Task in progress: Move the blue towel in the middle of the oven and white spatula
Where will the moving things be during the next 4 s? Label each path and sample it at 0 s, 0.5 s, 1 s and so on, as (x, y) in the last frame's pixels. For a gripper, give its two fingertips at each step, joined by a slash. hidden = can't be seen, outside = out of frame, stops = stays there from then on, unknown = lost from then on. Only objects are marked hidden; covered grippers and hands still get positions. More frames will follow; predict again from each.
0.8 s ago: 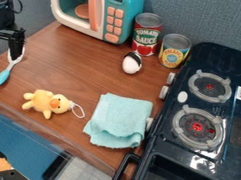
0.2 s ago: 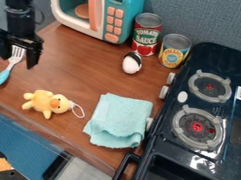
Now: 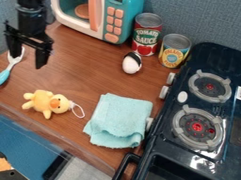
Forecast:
light blue folded towel: (119, 121) (119, 121) (118, 121) (114, 123) (111, 125) (105, 102) (89, 80) (67, 62) (55, 52)
yellow plush duck: (48, 104) (48, 104) (48, 104) (48, 104) (48, 104) (47, 102) (46, 100) (45, 98) (45, 98)
black robot gripper: (14, 58)/(38, 68) (72, 74)/(89, 91) (107, 88)/(120, 109) (107, 99)/(120, 120) (108, 110)/(120, 130) (101, 90)/(114, 106) (83, 71)/(98, 83) (59, 54)/(75, 63) (47, 45)/(64, 53)

